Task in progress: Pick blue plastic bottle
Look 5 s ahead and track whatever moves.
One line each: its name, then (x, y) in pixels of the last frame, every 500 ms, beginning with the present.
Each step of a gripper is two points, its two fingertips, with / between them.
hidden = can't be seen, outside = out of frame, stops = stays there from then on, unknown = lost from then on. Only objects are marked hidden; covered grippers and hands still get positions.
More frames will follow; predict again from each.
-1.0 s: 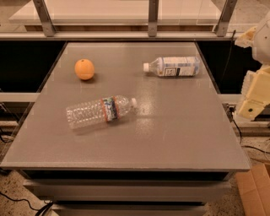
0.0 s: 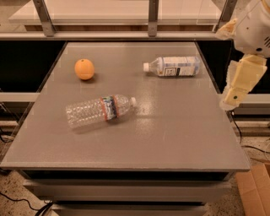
blue plastic bottle with white label: (173, 67) (173, 67) (173, 67) (173, 67) (173, 67) (173, 67) (173, 67) (173, 67) (173, 67) (176, 69) (178, 70)
robot gripper: (226, 108)/(225, 95) (204, 96)/(203, 83) (190, 89)/(188, 75) (179, 84)/(177, 69) (169, 79)/(166, 63) (169, 80)/(166, 63) (169, 82)/(167, 63) (170, 84)/(167, 65) (169, 86)/(167, 66) (168, 82)/(166, 69) (167, 81)/(166, 70)

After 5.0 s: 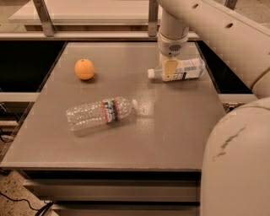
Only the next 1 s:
blue plastic bottle with white label: (178, 70) (179, 66) (179, 56)
robot gripper: (167, 81)/(166, 70) (169, 77)/(167, 65) (168, 67)/(167, 57)

